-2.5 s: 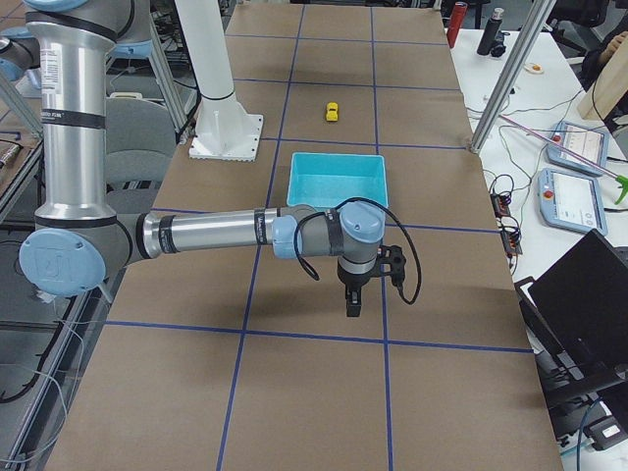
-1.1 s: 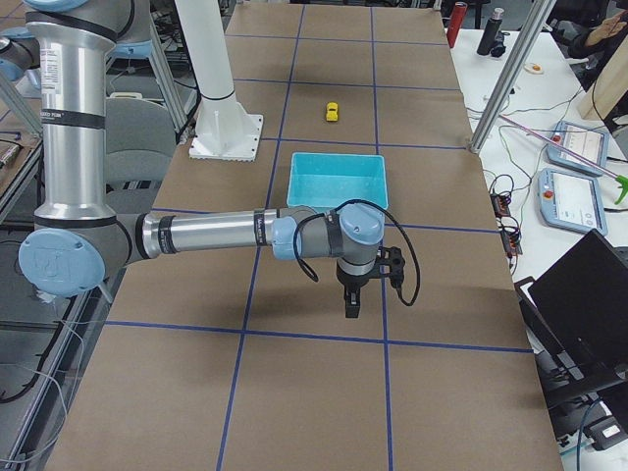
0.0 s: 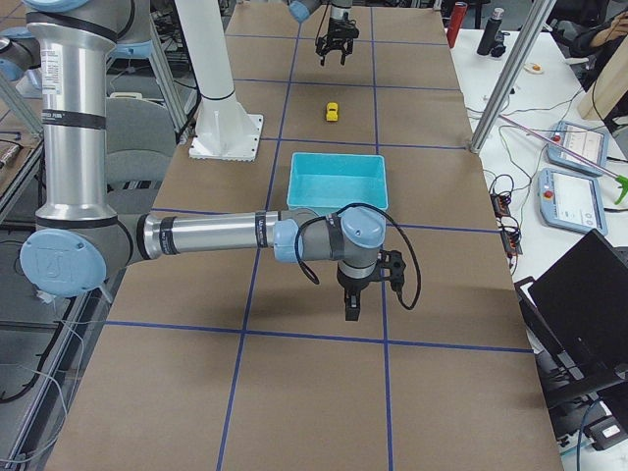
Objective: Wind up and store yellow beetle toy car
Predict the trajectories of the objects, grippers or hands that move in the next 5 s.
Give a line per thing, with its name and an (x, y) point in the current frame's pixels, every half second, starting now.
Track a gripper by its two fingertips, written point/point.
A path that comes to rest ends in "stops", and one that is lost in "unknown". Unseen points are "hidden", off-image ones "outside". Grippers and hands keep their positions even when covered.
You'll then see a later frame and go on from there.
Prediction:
yellow beetle toy car: (332, 112) (332, 112) (332, 112) (332, 112) (332, 112) (332, 112) (332, 112) (332, 112) (332, 112) (334, 110) (344, 95)
robot's left gripper: (343, 65)/(325, 66) (335, 89)/(314, 90) (338, 93)/(317, 92) (342, 93)/(321, 92) (342, 102)/(322, 101) (342, 110)/(323, 108) (342, 114)/(324, 113) (342, 115)/(325, 114) (341, 116)/(327, 115) (342, 113)/(331, 113) (352, 98)/(341, 98)

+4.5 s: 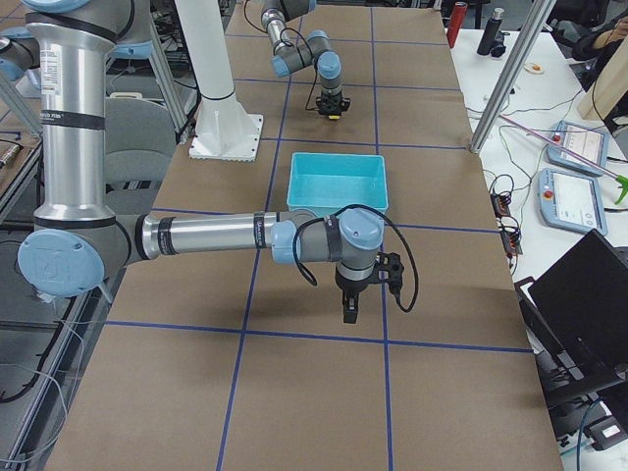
yellow beetle toy car: (334, 111) (344, 96) (352, 86) (353, 82) (352, 81) stops
robot's left gripper: (342, 114)/(331, 113) (352, 99)/(341, 99) (360, 90)/(349, 89) (361, 84)/(350, 83) (359, 84)/(349, 83) (359, 85)/(349, 84) (359, 86)/(349, 85) (360, 87)/(349, 86) (359, 86)/(349, 85) (360, 84)/(350, 83) (360, 82)/(351, 81)

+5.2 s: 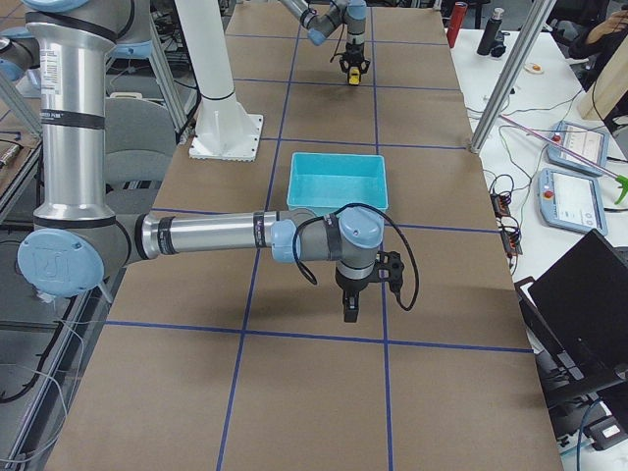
yellow beetle toy car: (353, 77) (352, 75) (351, 73) (350, 72) (350, 71) (349, 70) (346, 68) (343, 77) (340, 94) (326, 144) hidden
robot's left gripper: (361, 81)/(351, 81) (359, 79)/(350, 79) (358, 78)/(348, 77) (357, 77)/(347, 77) (357, 76)/(347, 76) (355, 75)/(345, 75) (352, 74)/(342, 73) (352, 73)/(341, 72) (356, 71)/(339, 69) (358, 69)/(340, 68) (364, 61)/(346, 61)
robot's right gripper: (348, 285)/(348, 317) (348, 285)/(348, 317) (348, 284)/(348, 317) (348, 284)/(348, 317) (348, 284)/(348, 317) (348, 284)/(348, 317) (348, 284)/(348, 317) (348, 285)/(348, 317) (348, 284)/(348, 317) (353, 279)/(354, 311) (365, 256)/(367, 288)

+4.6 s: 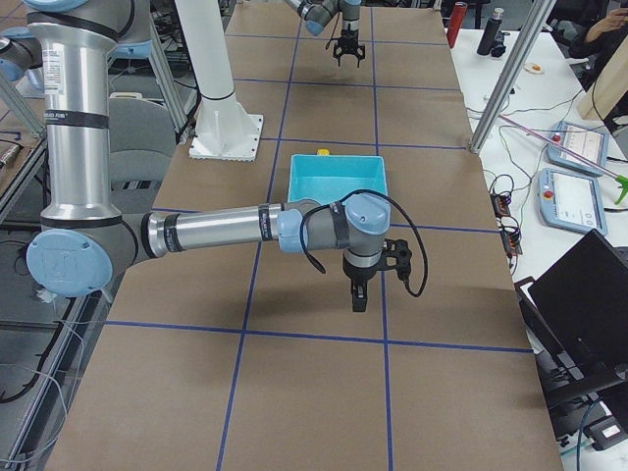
robot's left gripper: (359, 68)/(342, 67) (366, 57)/(348, 58) (378, 33)/(362, 38) (379, 14)/(370, 22) outside outside outside outside outside outside outside
robot's right gripper: (355, 275)/(357, 307) (373, 245)/(376, 276) (394, 189)/(399, 216) (370, 137)/(383, 157) (341, 119)/(363, 130) (324, 122)/(347, 126) (312, 135)/(335, 137) (313, 147)/(335, 148) (317, 151)/(339, 151) (314, 152)/(337, 152) (312, 156)/(334, 155)

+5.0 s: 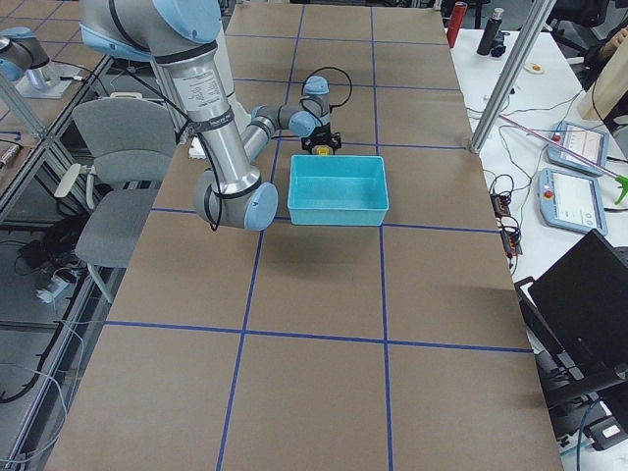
yellow beetle toy car: (322, 157) (334, 149) (346, 141) (354, 138) (344, 158) (337, 173) (330, 188) (325, 198) stops
robot's right gripper: (312, 156)/(334, 155) (319, 155)/(329, 155) (327, 138)/(338, 138) (354, 135)/(366, 135) (336, 159)/(348, 158) (322, 183)/(335, 183) (320, 197)/(332, 196) (317, 195)/(335, 194) (339, 171)/(365, 175) (385, 179)/(403, 198) (399, 242)/(405, 271)

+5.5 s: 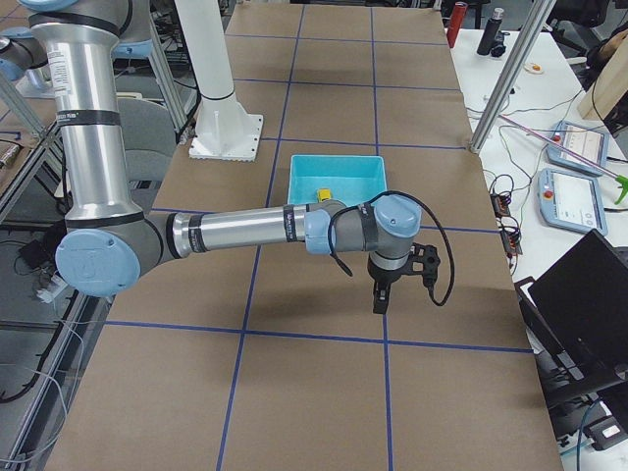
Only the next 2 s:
robot's right gripper: (380, 277)/(377, 310) (376, 280)/(374, 314) (369, 283)/(371, 317) stops

